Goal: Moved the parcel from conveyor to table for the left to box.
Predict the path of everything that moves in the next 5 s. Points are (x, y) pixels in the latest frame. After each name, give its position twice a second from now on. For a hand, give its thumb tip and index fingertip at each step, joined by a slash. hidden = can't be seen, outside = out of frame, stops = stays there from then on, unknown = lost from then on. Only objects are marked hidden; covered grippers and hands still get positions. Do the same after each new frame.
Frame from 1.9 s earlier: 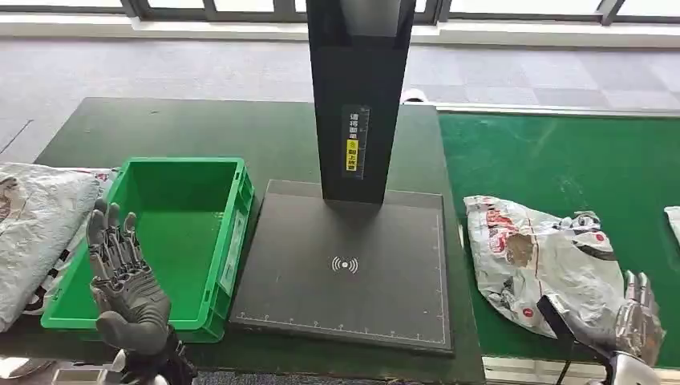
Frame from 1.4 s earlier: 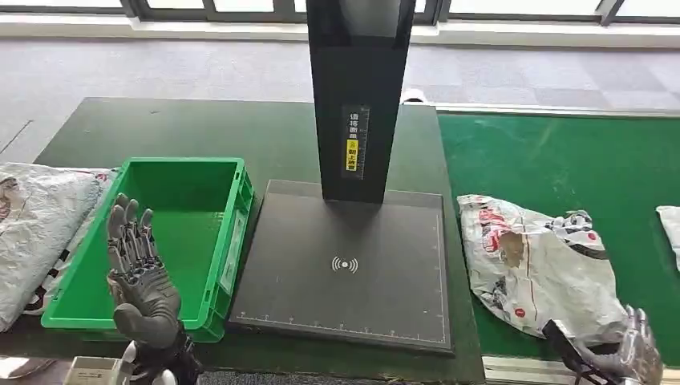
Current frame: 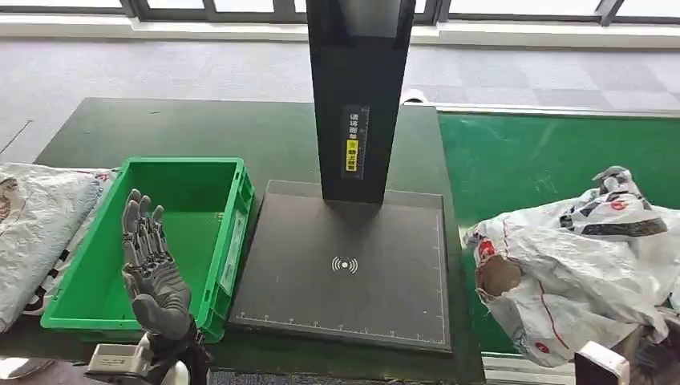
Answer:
torn white parcel with red and black print: (579, 266) (531, 251) (483, 236) (381, 242) (363, 244) (335, 243) (337, 249) (345, 265) stops
small white parcel with dark red mark: (669, 253) (665, 261) (661, 268) (656, 271) (641, 267) (644, 270) (642, 272) (638, 273) (633, 273) (627, 275) (621, 275)
green plastic crate: (155, 247) (155, 247) (155, 247) (153, 247) (141, 256) (143, 253) stops
left robot hand: (139, 303)/(131, 204) (141, 303)/(133, 202) (142, 302)/(136, 200) (158, 304)/(149, 203) (183, 291)/(172, 197) (191, 287)/(183, 194) (211, 281)/(204, 188) (283, 258)/(279, 173) (370, 274)/(355, 191) (385, 288)/(399, 215) (379, 289)/(392, 235)
right robot hand: (622, 342)/(661, 314) (575, 331)/(609, 295) (528, 319)/(557, 277) (425, 283)/(433, 266) (407, 285)/(417, 262) (368, 299)/(383, 261) (365, 323)/(402, 240) (395, 337)/(442, 245) (393, 348)/(455, 249) (371, 364)/(429, 251) (364, 365)/(418, 247)

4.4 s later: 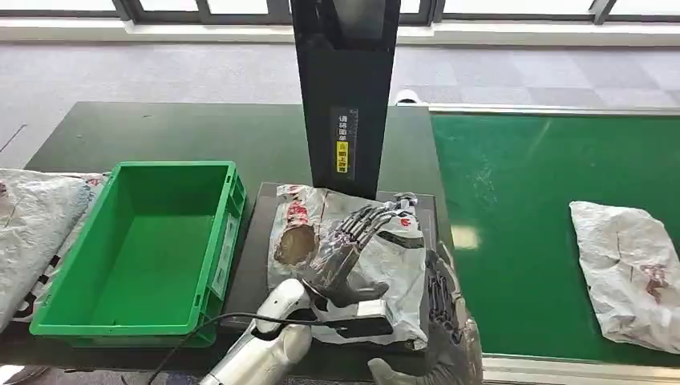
torn white parcel with red and black print: (346, 265) (346, 265) (342, 270) (339, 273) (339, 273) (339, 273) (338, 276) (330, 285) (322, 294) (318, 298) (318, 298)
small white parcel with dark red mark: (628, 274) (622, 275) (616, 275) (609, 275) (602, 275) (594, 275) (586, 275) (578, 275) (571, 274) (563, 273) (556, 273)
left robot hand: (387, 287)/(401, 211) (379, 291)/(394, 230) (377, 281)/(386, 252) (373, 267)/(376, 244) (363, 256)/(344, 196) (365, 279)/(355, 211) (361, 287)/(364, 243) (355, 279)/(360, 257) (345, 271)/(351, 255) (341, 270)/(335, 229) (351, 283)/(331, 208)
right robot hand: (373, 364)/(432, 252) (364, 366)/(418, 248) (364, 364)/(416, 243) (365, 361)/(418, 239) (364, 362)/(417, 238) (363, 363)/(414, 238) (363, 364)/(413, 239) (363, 364)/(410, 239) (360, 364)/(401, 237) (358, 364)/(397, 235) (360, 364)/(404, 237)

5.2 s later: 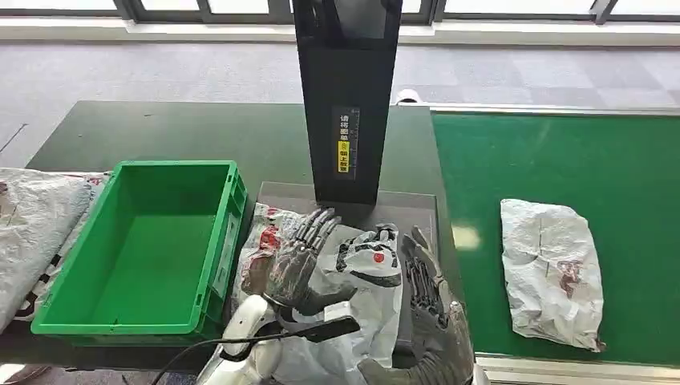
torn white parcel with red and black print: (318, 298) (320, 292) (322, 292) (320, 282) (322, 257) (206, 191) (161, 163) (157, 150) (169, 150) (186, 158) (188, 154)
white parcel with red logo: hidden hidden (678, 307) (675, 306) (673, 305) (670, 305) (667, 304) (664, 304) (661, 303) (658, 302) (656, 301)
small white parcel with dark red mark: (552, 273) (545, 273) (540, 272) (531, 272) (523, 271) (515, 271) (508, 270) (500, 269) (496, 268) stops
left robot hand: (354, 289)/(340, 218) (374, 331)/(380, 265) (374, 334)/(385, 278) (372, 300)/(377, 276) (364, 257)/(361, 234) (234, 187)/(207, 173) (191, 142)/(165, 130) (195, 108)/(179, 94) (194, 120)/(175, 89) (196, 111)/(134, 59) (168, 107)/(116, 51)
right robot hand: (361, 365)/(406, 238) (360, 365)/(406, 239) (362, 365)/(410, 240) (369, 364)/(425, 244) (377, 362)/(443, 245) (377, 363)/(438, 244) (385, 363)/(452, 247) (397, 363)/(475, 253) (391, 365)/(460, 250) (388, 365)/(454, 249) (386, 365)/(450, 249)

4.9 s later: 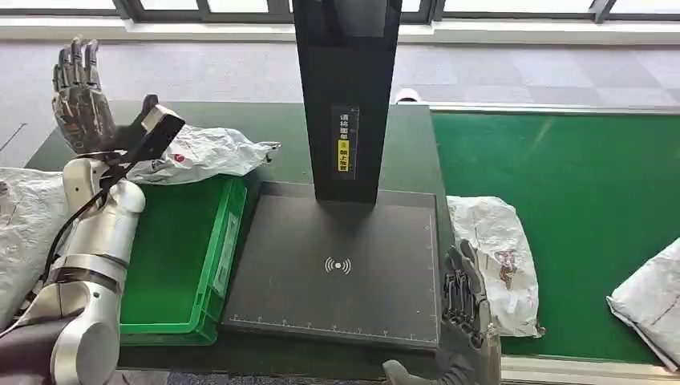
torn white parcel with red and black print: (188, 154) (188, 154) (188, 154) (188, 154) (182, 155) (176, 150) (164, 144) (158, 155) (170, 181) (189, 215) (198, 230)
white parcel with red logo: (657, 301) (653, 300) (649, 300) (645, 300) (641, 299) (635, 299) (630, 299) (624, 298) (618, 298) (612, 297) (606, 297)
left robot hand: (152, 98)/(94, 41) (235, 141)/(204, 90) (253, 162)/(228, 117) (250, 163)/(224, 121) (207, 173)/(181, 155) (191, 168)/(165, 152) (173, 168)/(142, 146) (150, 192)/(116, 167) (143, 216)/(113, 189) (163, 246)/(134, 219) (173, 262)/(146, 233)
right robot hand: (387, 365)/(452, 249) (382, 365)/(444, 249) (374, 368)/(425, 248) (373, 369)/(421, 248) (370, 370)/(405, 247) (363, 372)/(396, 250) (359, 374)/(392, 252) (361, 372)/(399, 251) (370, 368)/(422, 251) (374, 368)/(432, 253) (370, 369)/(423, 253)

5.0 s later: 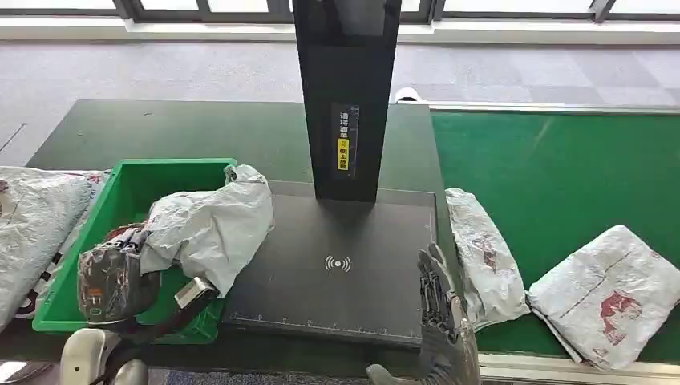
torn white parcel with red and black print: (198, 230) (215, 216) (197, 187) (183, 224) (191, 238) stops
white parcel with red logo: (606, 297) (601, 296) (600, 296) (599, 295) (596, 294) (596, 293) (594, 291) (591, 289) (586, 287) (582, 284) (571, 275)
green plastic crate: (146, 251) (146, 251) (152, 238) stops
left robot hand: (173, 262)/(146, 233) (189, 264)/(154, 203) (151, 225)/(119, 185) (60, 209)/(7, 201) (74, 202)/(17, 159) (47, 265)/(36, 175) (50, 322)/(80, 200) (44, 350)/(88, 213) (33, 359)/(72, 218) (23, 367)/(55, 221) (6, 373)/(32, 226)
right robot hand: (370, 369)/(423, 253) (371, 371)/(419, 252) (373, 369)/(426, 253) (377, 367)/(437, 255) (387, 361)/(452, 258) (436, 339)/(508, 258) (509, 332)/(581, 279) (531, 324)/(593, 285) (519, 313)/(565, 281) (509, 301)/(540, 280) (527, 301)/(553, 282)

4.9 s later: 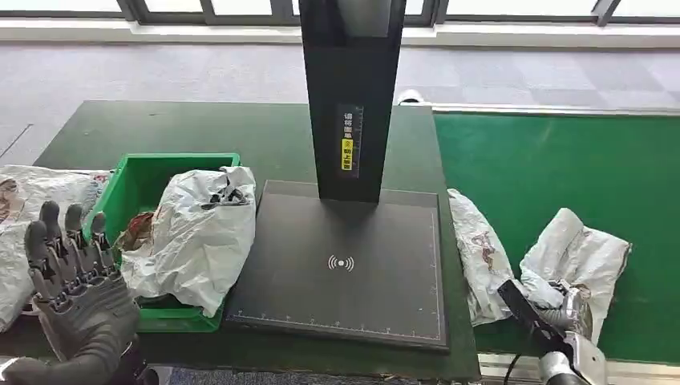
white parcel with red logo: (573, 277) (562, 271) (483, 242) (406, 256) (360, 264) (353, 254) (348, 252) (353, 261) (366, 273) (371, 281) (372, 282)
left robot hand: (6, 371)/(35, 224) (2, 381)/(18, 232) (18, 383)/(5, 240) (18, 379)/(48, 232) (24, 373)/(85, 224) (38, 365)/(85, 223) (44, 359)/(82, 222) (40, 357)/(76, 222) (52, 349)/(81, 220) (130, 320)/(142, 215) (216, 295)/(216, 213)
right robot hand: (526, 301)/(552, 283) (531, 299)/(557, 281) (492, 316)/(500, 268) (436, 326)/(432, 274) (390, 326)/(385, 275) (382, 306)/(378, 261) (378, 298)/(386, 243) (390, 310)/(420, 229) (411, 321)/(453, 232) (422, 325)/(469, 232) (423, 322)/(471, 232)

